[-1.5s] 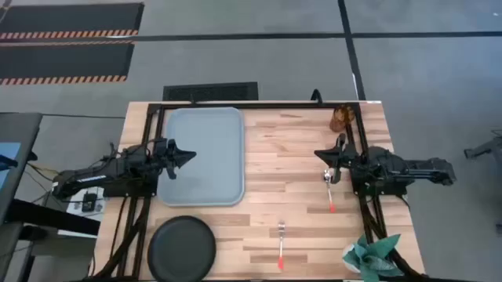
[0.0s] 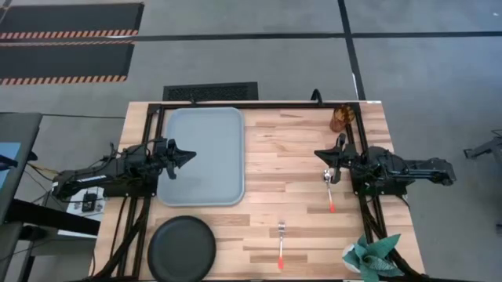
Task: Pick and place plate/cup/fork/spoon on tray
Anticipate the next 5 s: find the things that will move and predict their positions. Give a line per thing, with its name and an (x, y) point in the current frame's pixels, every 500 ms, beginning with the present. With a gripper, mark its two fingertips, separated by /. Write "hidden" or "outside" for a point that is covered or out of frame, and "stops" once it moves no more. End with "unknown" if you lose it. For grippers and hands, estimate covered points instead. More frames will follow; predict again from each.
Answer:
robot's right gripper: (314, 154)/(314, 152) (314, 154)/(314, 152) (314, 153)/(314, 151) (316, 148)/(316, 146) (315, 147)/(315, 146) (287, 140)/(287, 139) (259, 145)/(259, 143) (249, 160)/(247, 152) (247, 167)/(241, 161) (245, 167)/(239, 162) (242, 168)/(238, 164)

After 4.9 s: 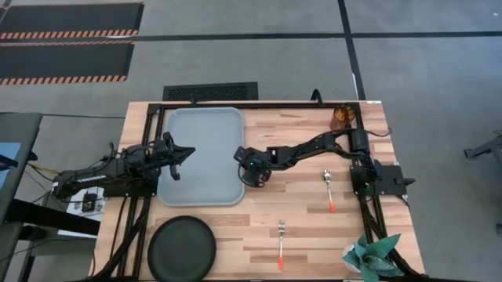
light blue tray: (202, 157) (204, 156) (207, 155) (214, 154) (222, 155) (220, 165) (219, 167) (219, 167) (219, 167) (219, 167) (221, 162)
robot's right gripper: (243, 168)/(238, 164) (241, 166)/(240, 164) (244, 167)/(243, 165) (257, 169)/(256, 166) (265, 175)/(264, 173) (271, 190)/(271, 188) (269, 170)/(269, 169) (262, 134)/(266, 128) (257, 134)/(261, 128) (264, 137)/(265, 135) (269, 134)/(270, 134)

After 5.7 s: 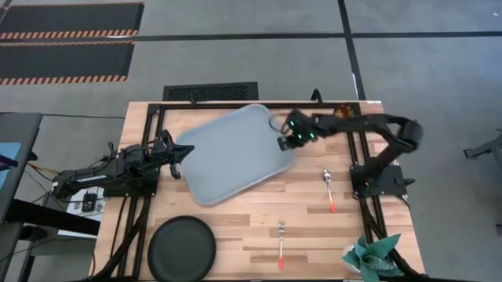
light blue tray: (235, 154) (247, 160) (256, 168) (266, 169) (258, 171) stops
robot's right gripper: (286, 146)/(287, 146) (300, 169)/(301, 169) (312, 184)/(314, 184) (320, 184)/(321, 184) (314, 188)/(314, 188) (317, 192)/(317, 192) (316, 192)/(317, 192) (317, 191)/(321, 190) (288, 184)/(289, 184) (250, 198)/(250, 197) (243, 210)/(243, 209)

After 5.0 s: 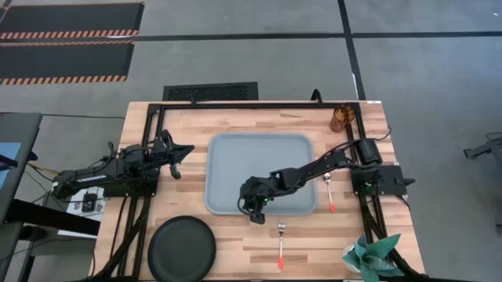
amber cup: (341, 118) (341, 118) (341, 118) (341, 118) (341, 118) (341, 116) (341, 113) hidden hidden (297, 138) (298, 138)
robot's right gripper: (243, 210)/(243, 209) (260, 187)/(260, 186) (304, 142)/(306, 141) (330, 125)/(340, 120) (333, 123)/(342, 118) (335, 124)/(338, 122) (327, 120)/(327, 119) (292, 149)/(292, 149) stops

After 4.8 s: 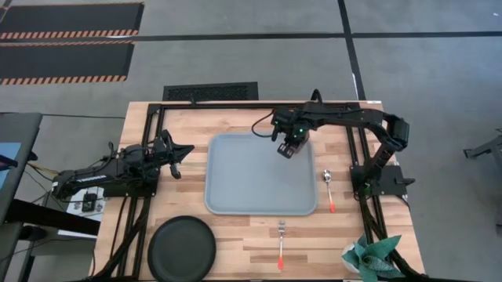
spoon with orange handle: (329, 190) (329, 190) (329, 190) (329, 190) (329, 190) (329, 190) (329, 190) (329, 190) (329, 190) (323, 190) (290, 185)
robot's right gripper: (292, 145)/(292, 144) (292, 146)/(293, 145) (291, 147)/(293, 144) (293, 146)/(296, 143) (292, 145)/(295, 142) (289, 146)/(293, 139) (312, 182)/(313, 181) (328, 191)/(335, 189) (328, 189)/(331, 188) (322, 191)/(322, 190) (288, 184)/(289, 184)

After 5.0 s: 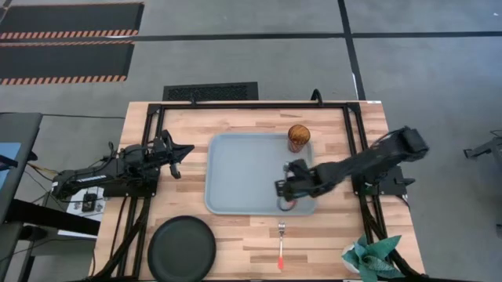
spoon with orange handle: (290, 185) (271, 179) (260, 175) stops
robot's left gripper: (194, 146)/(194, 146) (194, 146)/(194, 146) (194, 146)/(194, 146) (194, 146)/(194, 146) (198, 150)/(198, 150) (212, 157)/(212, 157) (235, 159)/(235, 159) (261, 175)/(261, 175) (257, 172)/(264, 173) (258, 172)/(262, 172) (259, 173)/(260, 173)
robot's right gripper: (288, 184)/(289, 184) (262, 174)/(263, 174) (257, 176)/(259, 175) (254, 172)/(258, 170) (259, 184)/(259, 183) (279, 182)/(279, 182) (288, 163)/(288, 163) (301, 158)/(301, 158) (304, 161)/(304, 161) stops

